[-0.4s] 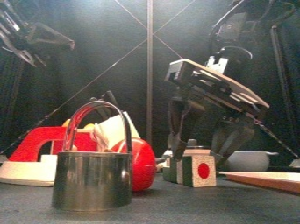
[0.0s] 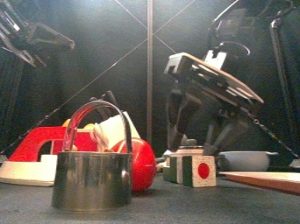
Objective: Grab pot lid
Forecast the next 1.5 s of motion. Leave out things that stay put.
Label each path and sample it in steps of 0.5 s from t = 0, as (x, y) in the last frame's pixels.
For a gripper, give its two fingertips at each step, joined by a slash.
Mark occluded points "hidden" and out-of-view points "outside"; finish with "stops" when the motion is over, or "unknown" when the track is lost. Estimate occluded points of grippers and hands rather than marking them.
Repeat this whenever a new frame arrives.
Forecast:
left gripper: (36, 66)/(74, 46) (35, 67)/(74, 47) (34, 70)/(72, 51) (33, 72)/(71, 54)
right gripper: (172, 152)/(205, 159) (169, 106)/(190, 114) (177, 123)/(196, 127) (180, 144)/(198, 145)

